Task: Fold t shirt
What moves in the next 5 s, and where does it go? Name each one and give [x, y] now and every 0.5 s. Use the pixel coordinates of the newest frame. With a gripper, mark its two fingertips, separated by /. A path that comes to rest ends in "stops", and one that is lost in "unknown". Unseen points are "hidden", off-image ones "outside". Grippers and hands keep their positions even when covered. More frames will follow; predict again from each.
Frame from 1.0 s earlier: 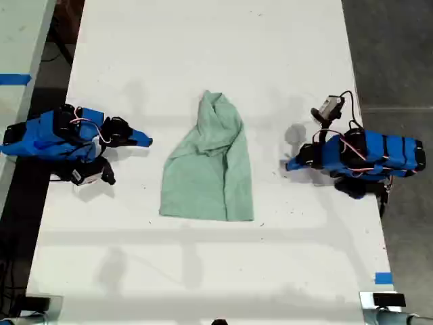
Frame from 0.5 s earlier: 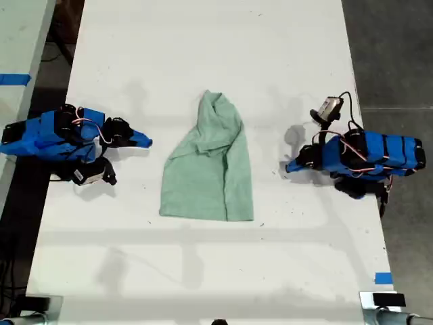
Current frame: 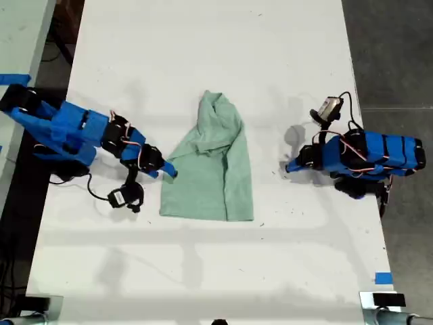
robot's left gripper: [162, 176]/[173, 175] [162, 182]/[174, 181] [171, 182]/[172, 182] [177, 175]/[177, 175] [209, 176]/[209, 176] [221, 182]/[225, 183] [215, 169]/[216, 169] [170, 155]/[170, 155] [152, 153]/[152, 153] stops

